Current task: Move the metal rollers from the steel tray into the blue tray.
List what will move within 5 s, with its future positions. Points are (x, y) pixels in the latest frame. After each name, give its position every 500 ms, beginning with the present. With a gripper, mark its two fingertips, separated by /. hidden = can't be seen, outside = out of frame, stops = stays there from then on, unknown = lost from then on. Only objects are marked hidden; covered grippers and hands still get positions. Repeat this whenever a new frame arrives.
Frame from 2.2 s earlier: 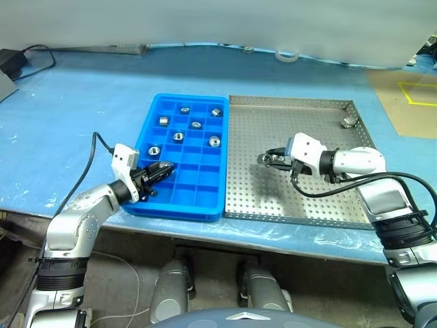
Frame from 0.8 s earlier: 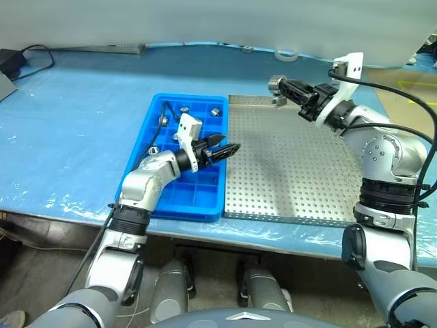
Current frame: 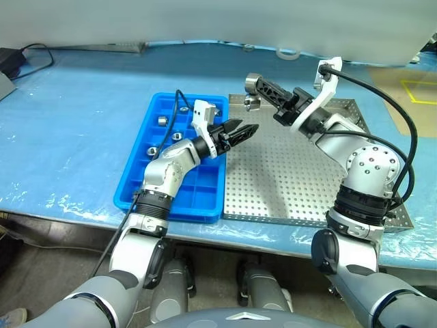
silver metal roller: (253, 83) (250, 99) (250, 102) (249, 102) (264, 90) (244, 112) (223, 140) (208, 168) (207, 175) stops
silver metal roller: (252, 103) (250, 116) (248, 116) (247, 116) (236, 121) (192, 121) (168, 127) (173, 138) (182, 139) (193, 156) (191, 170)
left gripper: (242, 120)/(259, 126) (249, 113)/(265, 120) (260, 115)/(265, 118) (259, 115)/(264, 118) (249, 119)/(254, 121) (204, 119)/(209, 121) (178, 125)/(184, 128) (181, 136)/(187, 138) (190, 137)/(195, 140) (201, 155)/(206, 160) (198, 170)/(203, 176)
right gripper: (256, 85)/(260, 80) (253, 101)/(257, 96) (252, 104)/(256, 98) (251, 104)/(255, 98) (264, 91)/(268, 86) (245, 113)/(249, 107) (225, 140)/(228, 135) (209, 167)/(212, 159) (211, 163)/(217, 151) (225, 145)/(234, 134) (231, 144)/(239, 134)

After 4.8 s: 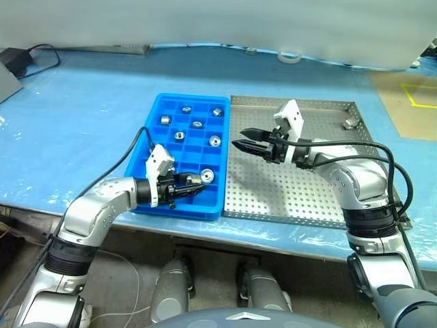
silver metal roller: (195, 180) (186, 156) (188, 150) (186, 150) (195, 157) hidden hidden hidden hidden hidden (193, 157)
left gripper: (200, 178)/(206, 187) (195, 156)/(199, 159) (195, 150)/(200, 152) (192, 144)/(199, 149) (203, 135)/(216, 145) (221, 127)/(237, 136) (226, 128)/(242, 137) (222, 128)/(238, 135) (224, 128)/(240, 136) (210, 124)/(227, 129) (197, 121)/(214, 126)
right gripper: (231, 142)/(240, 132) (231, 148)/(239, 137) (232, 148)/(240, 138) (237, 148)/(245, 138) (262, 139)/(273, 131) (316, 121)/(331, 118) (321, 117)/(336, 115) (321, 124)/(337, 122) (328, 113)/(343, 112) (323, 111)/(338, 109) (315, 107)/(330, 105)

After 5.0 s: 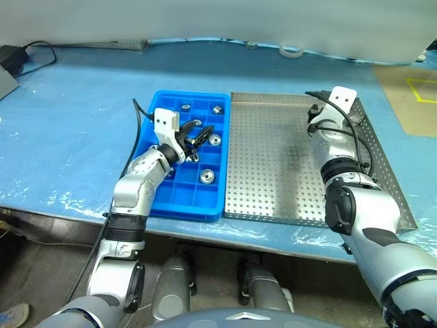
left gripper: (197, 121)/(214, 126) (195, 122)/(212, 127) (192, 121)/(210, 126) (189, 119)/(207, 124) (189, 117)/(207, 122) (203, 111)/(218, 116) (212, 111)/(230, 116) (217, 113)/(235, 119) (222, 117)/(239, 123) (222, 125)/(239, 132) (224, 127)/(240, 133)
right gripper: (315, 107)/(330, 105) (313, 113)/(328, 110) (305, 113)/(320, 110) (299, 112)/(314, 109) (299, 113)/(314, 111) (318, 126)/(332, 124) (311, 138)/(321, 135) (298, 156)/(304, 154) (288, 179)/(291, 177) (291, 210)/(293, 208) (296, 221)/(298, 218)

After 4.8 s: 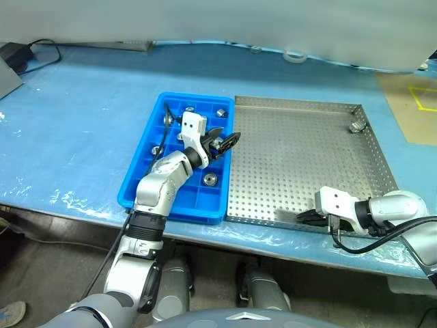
silver metal roller: (210, 179) (212, 180) (219, 186) (225, 188) (220, 184) (217, 181) (217, 182) (214, 182) (218, 183) stops
silver metal roller: hidden hidden (210, 166) (213, 166) hidden hidden hidden (201, 162) (206, 163) (208, 163) hidden
right gripper: (296, 219)/(297, 216) (297, 224)/(299, 221) (306, 241)/(308, 238) (312, 250)/(314, 247) (304, 210)/(306, 208) (296, 175)/(298, 173) (294, 176)/(296, 174) (293, 192)/(295, 190) (297, 220)/(299, 217) (301, 238)/(303, 234) (303, 233)/(305, 229)

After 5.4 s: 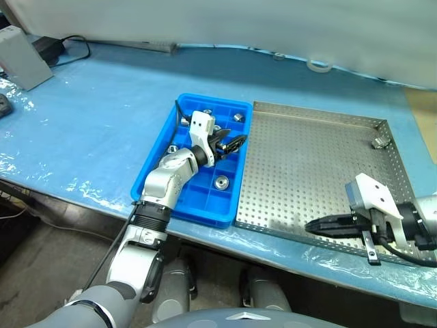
left gripper: (231, 129)/(247, 136) (229, 130)/(246, 136) (229, 131)/(245, 137) (228, 131)/(245, 137) (228, 132)/(244, 137) (227, 132)/(244, 137) (230, 133)/(246, 139) (226, 124)/(243, 129) (223, 110)/(240, 116) (222, 107)/(239, 115) (227, 113)/(241, 123)
right gripper: (305, 229)/(306, 225) (308, 244)/(306, 227) (309, 239)/(308, 216) (310, 234)/(309, 209) (310, 220)/(312, 197) (309, 207)/(314, 185) (300, 127)/(313, 125) (332, 128)/(348, 127) (332, 108)/(351, 106) (308, 109)/(325, 108) (296, 119)/(314, 118)

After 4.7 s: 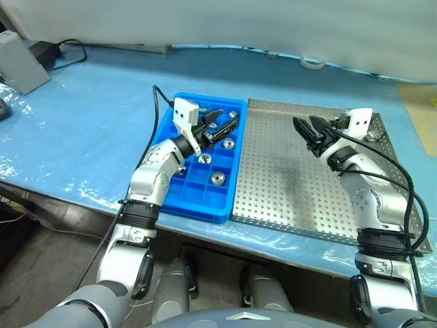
silver metal roller: (180, 169) (178, 171) (182, 169) (188, 167) stops
silver metal roller: (218, 178) (216, 179) (220, 179) (226, 179) stops
silver metal roller: (205, 159) (203, 159) (207, 159) (214, 158) stops
left gripper: (223, 109)/(238, 119) (229, 116)/(242, 126) (219, 112)/(237, 121) (206, 106)/(228, 114) (200, 102)/(224, 109) (203, 104)/(226, 112) (205, 104)/(227, 112) (205, 104)/(228, 112) (207, 104)/(230, 112) (208, 101)/(231, 110) (210, 100)/(233, 109)
right gripper: (294, 118)/(310, 115) (298, 120)/(316, 120) (268, 112)/(287, 109) (247, 107)/(268, 101) (235, 102)/(256, 94) (236, 103)/(258, 96) (235, 104)/(258, 96) (236, 104)/(259, 97) (239, 105)/(262, 98) (240, 101)/(263, 94) (241, 98)/(265, 91)

